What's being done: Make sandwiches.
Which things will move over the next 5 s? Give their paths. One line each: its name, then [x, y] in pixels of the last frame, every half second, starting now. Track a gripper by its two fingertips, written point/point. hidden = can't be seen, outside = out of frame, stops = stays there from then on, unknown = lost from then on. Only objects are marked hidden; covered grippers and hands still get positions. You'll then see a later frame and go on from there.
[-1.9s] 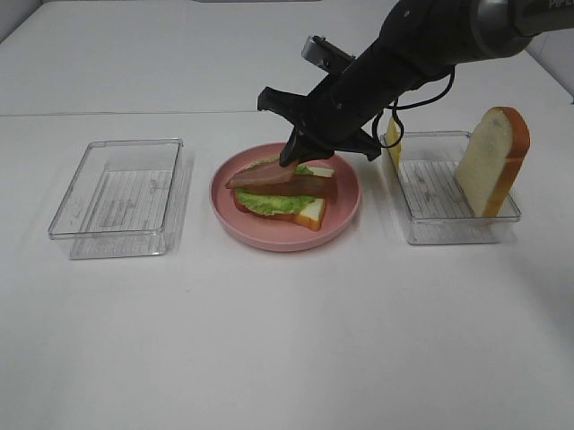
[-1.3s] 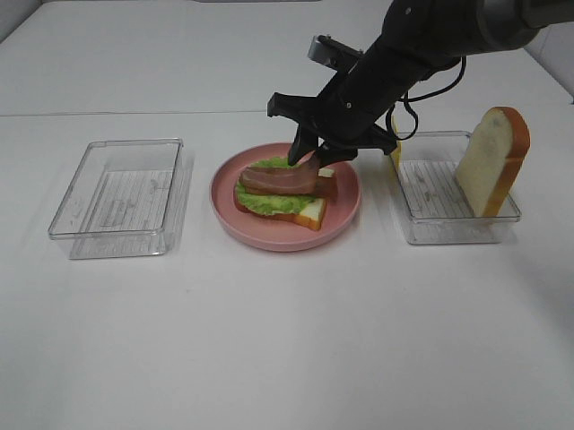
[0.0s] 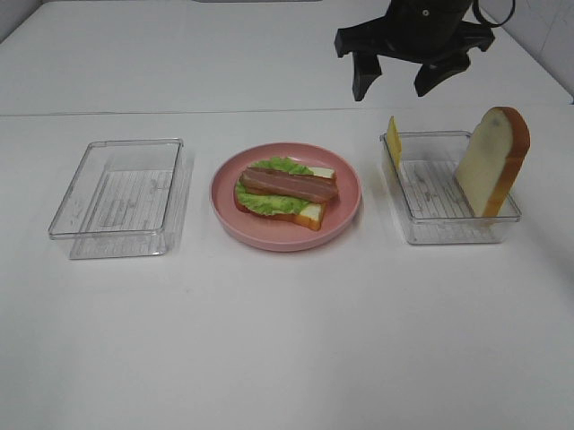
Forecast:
yellow cheese slice: [394, 144] [394, 144] [394, 144] [394, 144] [397, 145] [391, 101] [313, 114] [248, 135] [258, 169] [271, 173] [274, 176]
black gripper: [358, 99]/[420, 95] [363, 106]/[420, 106] [366, 131]/[414, 132] [378, 148]/[408, 148] [391, 149]/[396, 148] [388, 92]/[392, 93] [310, 103]/[314, 105] [245, 122]/[250, 125] [259, 155]/[263, 158] [283, 162]/[289, 164] [312, 135]/[343, 130]

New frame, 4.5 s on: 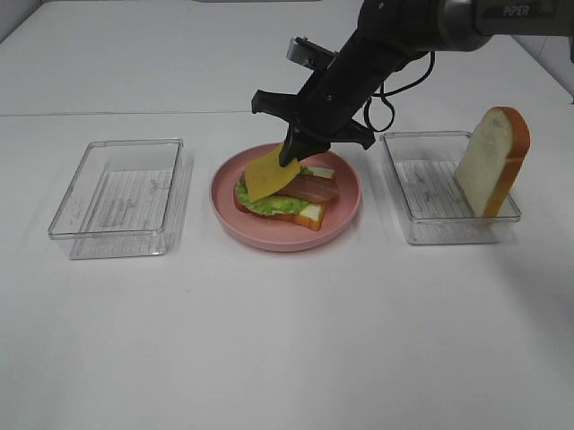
white bread slice: [492, 162] [492, 162] [492, 162] [492, 162] [492, 162] [492, 162] [492, 162] [492, 162] [455, 100] [345, 100] [301, 119]
black gripper: [281, 164]/[285, 166] [310, 137]/[340, 132] [340, 109]/[394, 99] [380, 102]/[444, 94] [427, 108]/[490, 109] [474, 113]/[537, 124] [481, 134]/[528, 136] [489, 140]/[517, 136] [461, 75]/[482, 78] [355, 75]/[374, 86] [317, 98]/[330, 115]

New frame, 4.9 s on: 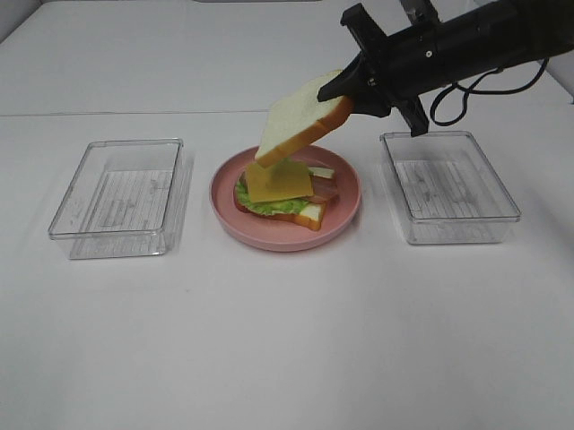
white bread slice: [303, 118] [285, 123] [267, 148] [272, 157] [277, 164] [281, 171] [284, 177] stops
black gripper: [318, 97]/[332, 114] [305, 105]/[317, 124] [286, 130]/[297, 149] [289, 139]/[301, 158] [289, 145]/[312, 171] [288, 151]/[323, 185] [289, 156]/[333, 194] [304, 152]/[349, 184] [345, 142]/[402, 164] [443, 136]/[524, 147] outside

